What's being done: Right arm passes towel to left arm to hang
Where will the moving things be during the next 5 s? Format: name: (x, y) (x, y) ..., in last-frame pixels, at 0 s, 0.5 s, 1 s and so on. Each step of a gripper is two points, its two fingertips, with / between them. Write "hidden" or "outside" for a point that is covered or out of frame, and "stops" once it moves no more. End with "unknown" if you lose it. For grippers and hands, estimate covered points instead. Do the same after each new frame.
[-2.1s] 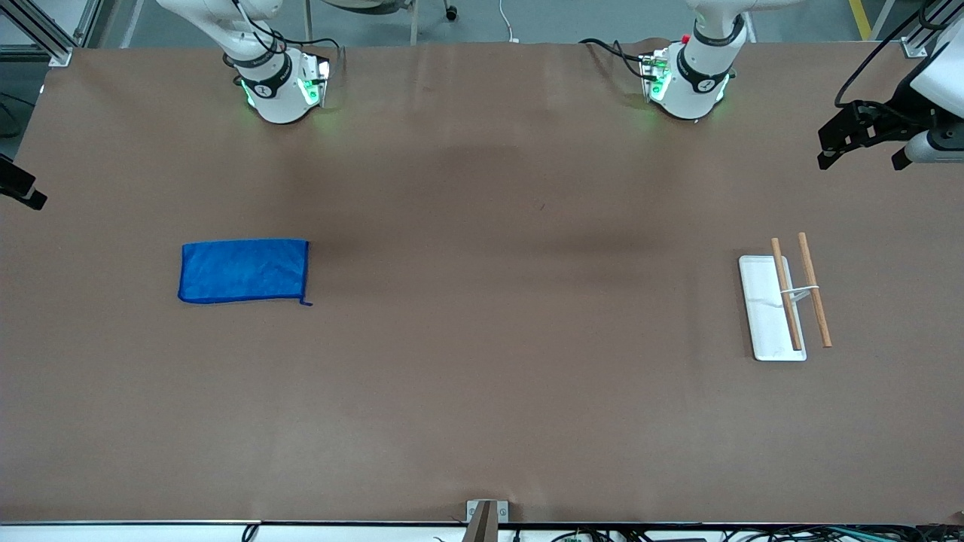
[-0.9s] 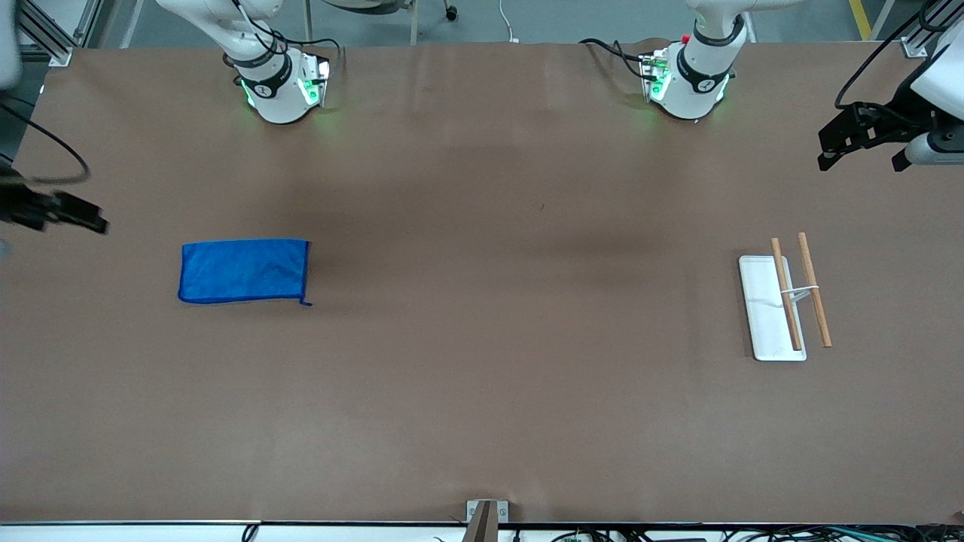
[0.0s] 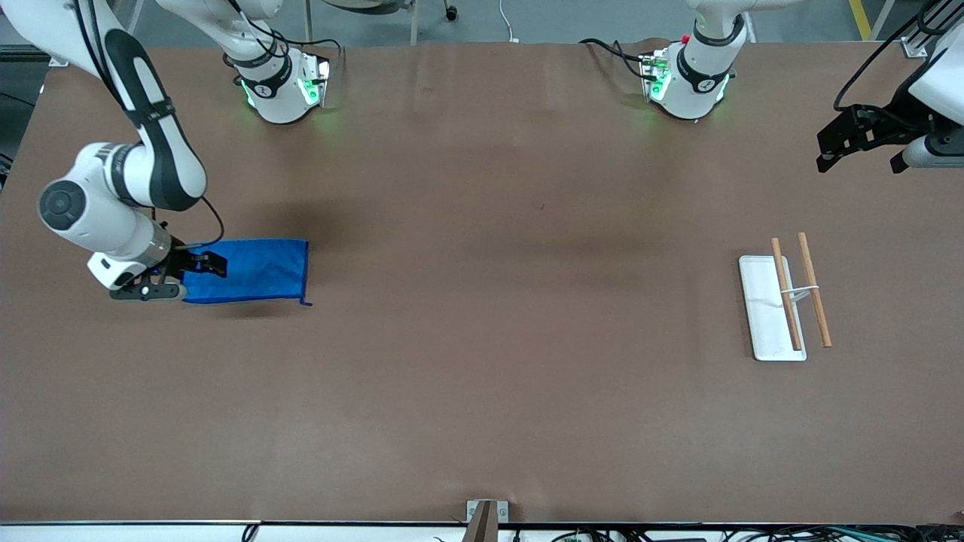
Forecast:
blue towel: (244, 271) (244, 271) (245, 271) (248, 272) (249, 268) (281, 268) (357, 265) (443, 240) (491, 206) (513, 193) (532, 182)
robot's left gripper: (821, 168)/(889, 169) (820, 167)/(888, 168) (819, 161)/(886, 162) (819, 160)/(886, 161) (820, 160)/(887, 160) (809, 158)/(873, 161) (746, 169)/(794, 180) (678, 181)/(704, 198) (671, 194)/(670, 219) (649, 199)/(627, 218) (611, 201)/(580, 215)
robot's right gripper: (181, 275)/(221, 273) (206, 278)/(241, 276) (218, 275)/(242, 273) (229, 275)/(231, 275) (206, 266)/(208, 266) (242, 267)/(245, 267) (340, 266)/(341, 265) (440, 234)/(441, 233) (497, 199)/(498, 198) (529, 180)/(530, 180) (531, 180)/(532, 180)

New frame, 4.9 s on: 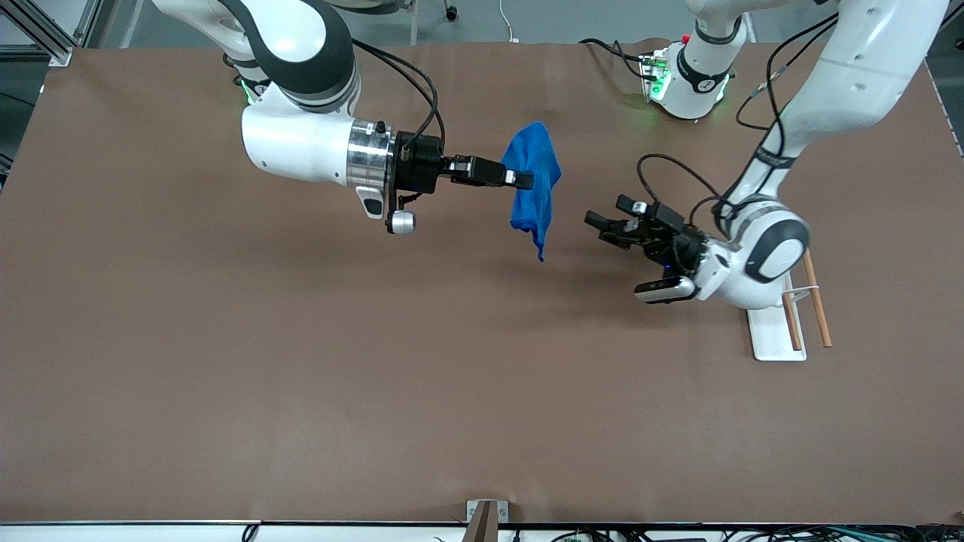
blue towel: (532, 182) (532, 182) (530, 182) (530, 182) (532, 182) (545, 193) (561, 233) (664, 256) (718, 271) (760, 264) (777, 276)
robot's left gripper: (617, 200)/(587, 214) (585, 202)/(552, 212) (568, 201)/(538, 208) (560, 202)/(537, 207) (557, 204)/(536, 209) (558, 213)/(557, 213) (611, 228)/(610, 228) (679, 240)/(679, 240) (744, 251)/(744, 250) (781, 252)/(781, 252) (813, 259)/(813, 258)
robot's right gripper: (531, 180)/(532, 180) (531, 180)/(532, 180) (531, 180)/(532, 180) (531, 180)/(532, 180) (531, 180)/(532, 180) (531, 180)/(532, 180) (506, 204)/(515, 202) (416, 261)/(437, 260) (292, 289)/(324, 288) (163, 283)/(205, 287) (51, 221)/(104, 229)

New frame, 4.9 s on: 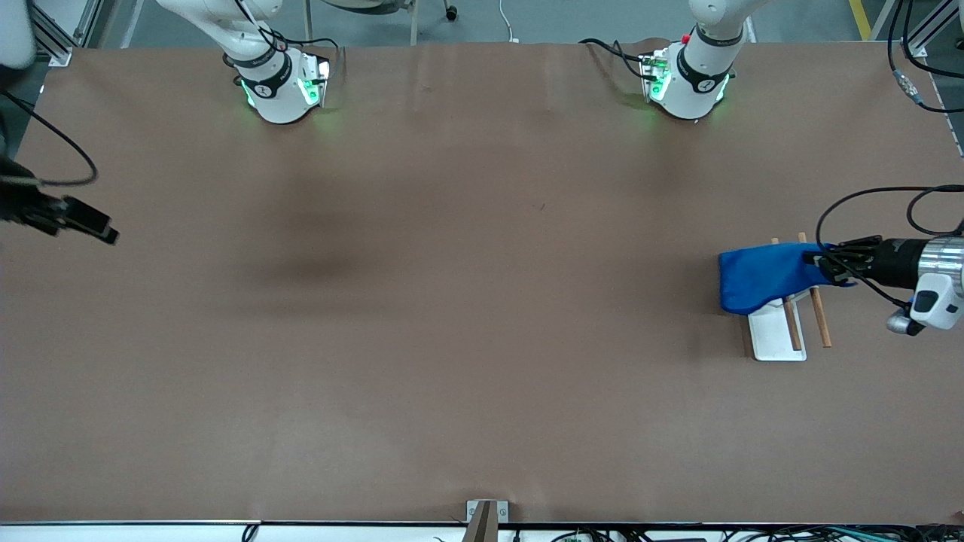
blue towel: (771, 275) (806, 281) (814, 285) (807, 288) (783, 288) stops
robot's left gripper: (804, 257)/(805, 256) (859, 274)/(860, 274) (867, 288)/(868, 287) (878, 285)/(882, 283) (885, 294)/(910, 278) (911, 283)/(950, 263) (907, 257)/(956, 243) (881, 229)/(944, 226) (854, 182)/(925, 181) (812, 159)/(878, 160) (815, 158)/(882, 159)
robot's right gripper: (63, 232)/(115, 240) outside/(45, 202) outside/(50, 195) (5, 183)/(64, 194) outside/(59, 187) outside/(52, 173) stops

